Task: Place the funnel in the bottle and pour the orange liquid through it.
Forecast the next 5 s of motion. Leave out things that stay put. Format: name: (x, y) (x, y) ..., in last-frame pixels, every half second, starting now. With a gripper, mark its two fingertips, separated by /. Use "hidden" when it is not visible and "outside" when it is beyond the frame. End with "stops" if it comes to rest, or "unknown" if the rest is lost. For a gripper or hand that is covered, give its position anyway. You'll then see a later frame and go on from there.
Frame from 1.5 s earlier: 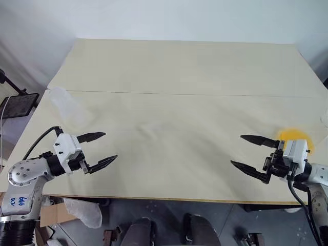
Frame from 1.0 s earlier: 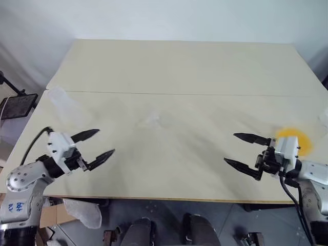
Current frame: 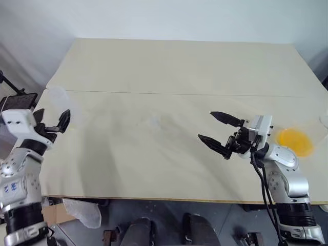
small translucent plastic flask: (71, 108) (72, 107) (72, 107) (99, 110) (141, 118) (183, 126) (192, 128) stops
left gripper: (44, 108)/(69, 109) (48, 101)/(75, 102) (52, 93)/(81, 94) (87, 95)/(107, 99) (138, 101)/(151, 110) (189, 107)/(196, 122) (180, 112)/(187, 128) (145, 114)/(156, 129) (110, 121)/(126, 132) (124, 118)/(143, 128) (139, 116)/(160, 123)
right gripper: (210, 113)/(198, 135) (210, 114)/(198, 135) (210, 115)/(197, 136) (222, 119)/(206, 140) (241, 126)/(221, 145) (259, 133)/(236, 151) (257, 133)/(233, 150) (244, 130)/(224, 149) (231, 127)/(215, 149) (233, 131)/(217, 152) (234, 134)/(219, 155)

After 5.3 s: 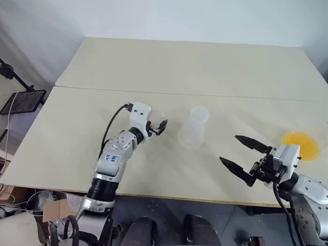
clear funnel: (153, 121) (147, 122) (141, 122) (142, 124) (153, 114) (171, 106) (181, 104) (185, 107) (192, 110) (198, 109) (199, 109)
left gripper: (147, 114)/(168, 119) (142, 117)/(158, 123) (138, 121)/(149, 127) (140, 125)/(144, 128) (146, 111)/(149, 116) (170, 106)/(173, 109) (183, 106)/(185, 109) (185, 110)/(186, 112) (195, 110)/(196, 113) (200, 102)/(202, 106) (175, 94)/(177, 109)
right gripper: (234, 136)/(219, 157) (231, 136)/(217, 157) (229, 137)/(214, 157) (230, 137)/(215, 157) (240, 134)/(222, 154) (253, 131)/(231, 152) (254, 129)/(230, 149) (250, 128)/(224, 146) (248, 129)/(222, 146) (249, 131)/(222, 148) (264, 134)/(235, 149)

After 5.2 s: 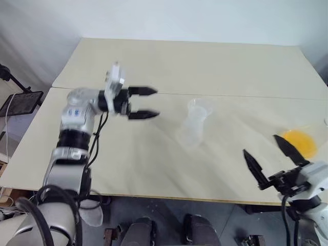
large clear conical flask: (306, 134) (306, 134) (306, 134) (306, 134) (306, 134) (307, 133) (264, 115) (242, 106) (241, 97) (241, 90) (242, 81)
left gripper: (158, 92)/(160, 114) (150, 121)/(156, 144) (152, 118)/(158, 141) (153, 116)/(160, 139) (154, 114)/(161, 138) (154, 113)/(162, 137) (151, 110)/(160, 134) (148, 108)/(158, 132) (153, 107)/(163, 131) (158, 106)/(168, 130) (158, 107)/(169, 131)
right gripper: (274, 135)/(243, 149) (327, 187)/(320, 191) (327, 143)/(324, 147) (327, 111)/(327, 115) (327, 108)/(326, 112) (327, 107)/(326, 112) (284, 90)/(264, 100) (251, 83)/(228, 100) (237, 82)/(219, 103) (225, 83)/(213, 107) (222, 81)/(213, 106)

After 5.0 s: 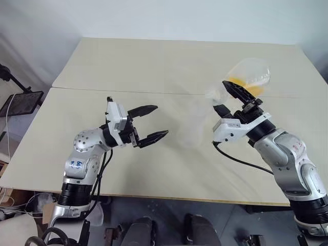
large clear conical flask: (242, 81) (239, 77) (241, 74) (243, 72) (242, 71) (241, 68) (241, 65) (242, 62) (244, 59) (244, 58) (244, 56)
right gripper: (222, 81)/(213, 106) (217, 84)/(212, 108) (218, 83)/(214, 107) (219, 83)/(215, 107) (218, 84)/(216, 108) (218, 83)/(216, 107) (218, 80)/(217, 105) (220, 79)/(217, 103) (221, 77)/(219, 101) stops

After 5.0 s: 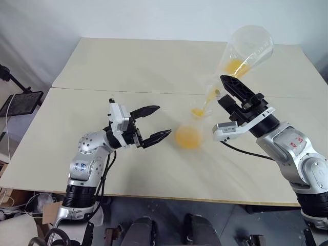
large clear conical flask: (244, 56) (244, 56) (244, 55) (245, 53) (245, 52) (245, 52) (244, 55) (244, 70) (276, 92) (288, 117) (292, 125)
right gripper: (220, 76)/(217, 100) (220, 76)/(217, 100) (220, 75)/(217, 100) (220, 74)/(217, 99) (220, 74)/(217, 99) (220, 74)/(217, 99) (221, 74)/(216, 99) (235, 75)/(222, 99) (298, 73)/(269, 84) (325, 98)/(295, 100) (326, 115)/(298, 120)

